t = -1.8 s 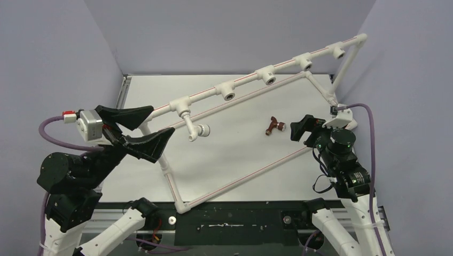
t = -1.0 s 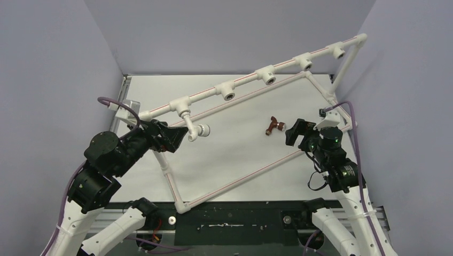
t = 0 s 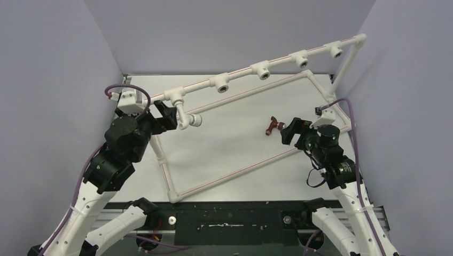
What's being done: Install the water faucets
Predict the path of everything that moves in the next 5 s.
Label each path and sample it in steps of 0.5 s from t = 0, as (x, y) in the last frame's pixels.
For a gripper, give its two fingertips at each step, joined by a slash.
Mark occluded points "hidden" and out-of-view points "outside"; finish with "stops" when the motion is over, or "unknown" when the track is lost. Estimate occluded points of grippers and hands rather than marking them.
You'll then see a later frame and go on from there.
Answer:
white pipe frame with white faucet: (246, 112) (241, 108) (238, 105) stops
brown faucet with chrome cap: (275, 126) (275, 126) (275, 126) (275, 126) (275, 126) (275, 126) (275, 126) (275, 126) (273, 126) (272, 126) (265, 131)
robot's left gripper: (149, 110)/(175, 106) (135, 103)/(160, 94) (117, 104)/(139, 90) (116, 102)/(137, 87) (123, 109)/(148, 100) (111, 122)/(140, 114) (109, 127)/(139, 120) (107, 128)/(137, 121) (107, 128)/(138, 121) (106, 126)/(137, 121) (120, 127)/(149, 125)
robot's right gripper: (281, 131)/(303, 134) (281, 129)/(303, 132) (278, 128)/(300, 131) (278, 129)/(299, 134) (275, 128)/(294, 135) (271, 125)/(289, 132) (268, 123)/(286, 130) (269, 123)/(286, 130) (271, 125)/(285, 129) (269, 125)/(284, 129) (261, 128)/(277, 128)

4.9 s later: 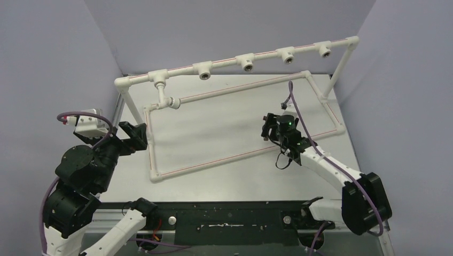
brown faucet with chrome cap: (269, 128) (249, 142) (229, 157) (214, 166) (203, 171) (202, 172) (201, 173) (200, 173) (196, 167) (183, 158) (167, 155)
robot's left gripper: (115, 126)/(144, 122) (138, 132)/(163, 134) (162, 141)/(183, 147) (179, 151)/(196, 159) (194, 158)/(205, 167) (200, 160)/(206, 170) (204, 164)/(206, 169) (204, 164)/(206, 168) (200, 156)/(203, 159) (181, 147)/(188, 148) (161, 147)/(170, 145)
robot's right gripper: (265, 127)/(280, 130) (243, 139)/(258, 132) (226, 163)/(234, 145) (213, 173)/(215, 153) (203, 177)/(201, 157) (200, 182)/(197, 161) (199, 181)/(196, 160) (199, 181)/(197, 155) (211, 180)/(214, 149) (204, 184)/(208, 158) (175, 178)/(188, 155)

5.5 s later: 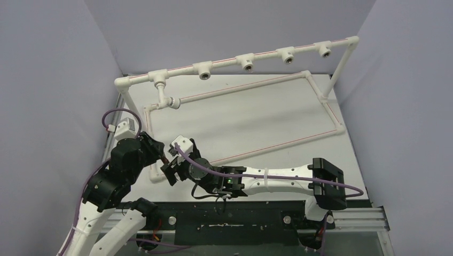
brown faucet with chrome cap: (160, 153) (159, 153) hidden hidden (186, 160) (201, 153) (214, 147) (212, 146) stops
robot's left gripper: (154, 147)/(162, 143) (151, 148)/(159, 144) (151, 149)/(159, 144) (151, 149)/(159, 145) (149, 149)/(168, 140) (163, 149)/(181, 145) (185, 152)/(198, 153) (199, 150)/(203, 158) (201, 152)/(202, 160) (202, 154)/(202, 156) (203, 153)/(203, 156)
robot's right gripper: (161, 168)/(177, 152) (158, 165)/(170, 153) (156, 162)/(163, 155) (159, 161)/(163, 157) (178, 168)/(182, 164) (208, 155)/(211, 152) (218, 149)/(220, 146) (212, 153)/(212, 150) stops

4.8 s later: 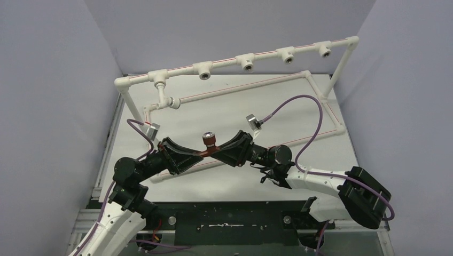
brown faucet with chrome cap: (209, 147) (211, 150) (213, 153) (214, 156) (214, 157) (214, 157) (214, 158) (216, 158) (232, 149) (245, 144) (248, 144)
robot's left gripper: (202, 153)/(203, 156) (203, 154)/(204, 157) (204, 158)/(205, 161) (205, 159)/(205, 162) (205, 160)/(205, 163) (205, 161)/(205, 164) (205, 161)/(205, 165) (205, 159)/(206, 166) (193, 142)/(200, 155) (191, 107)/(203, 120) (206, 88)/(220, 96)
robot's right gripper: (210, 154)/(210, 151) (213, 160)/(213, 151) (212, 162)/(213, 153) (214, 165)/(214, 158) (216, 165)/(216, 158) (216, 164)/(216, 158) (216, 164)/(216, 161) (216, 167)/(217, 163) (233, 156)/(235, 152) (247, 151)/(250, 148) (249, 150)/(252, 147)

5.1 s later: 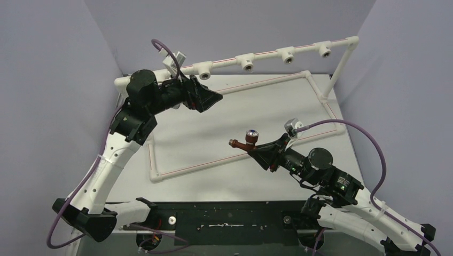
white pipe frame with white faucet: (235, 103) (235, 103) (235, 102) (236, 102) (232, 102) (225, 104) (199, 111) (191, 119) stops
brown faucet with chrome cap: (248, 144) (250, 146) (253, 145) (256, 145) (258, 145) (258, 144) (259, 142) (266, 131) (272, 121) (279, 108) (284, 109)
robot's left gripper: (208, 87)/(222, 95) (205, 85)/(221, 84) (200, 83)/(212, 74) (205, 75)/(213, 67) (206, 73)/(212, 68) (198, 75)/(203, 69) (159, 84)/(164, 77) (152, 94)/(158, 87) (142, 87)/(155, 78) (140, 80)/(156, 76) (145, 67)/(162, 64)
robot's right gripper: (249, 150)/(252, 147) (250, 152)/(253, 149) (253, 153)/(256, 150) (257, 152)/(260, 149) (259, 152)/(262, 150) (258, 153)/(261, 150) (260, 148)/(263, 146) (265, 138)/(269, 137) (271, 129)/(276, 128) (278, 115)/(283, 114) (282, 116)/(287, 115)

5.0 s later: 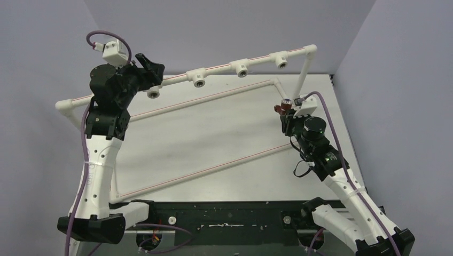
brown faucet with chrome cap: (284, 109) (282, 106) (282, 105) (290, 100) (301, 92) (298, 85) (296, 78) (293, 75) (292, 74) (290, 73) (288, 71)
robot's left gripper: (145, 67)/(162, 64) (147, 61)/(166, 59) (148, 56)/(167, 54) (148, 56)/(168, 53) (141, 56)/(160, 53) stops
robot's right gripper: (282, 116)/(287, 115) (282, 112)/(287, 111) (281, 112)/(285, 111) (287, 108)/(292, 107) (302, 100)/(307, 100) (297, 92)/(302, 90) (296, 85)/(301, 83) (289, 83)/(294, 81) (290, 81)/(295, 79) (291, 81)/(296, 79) (288, 79)/(293, 77)

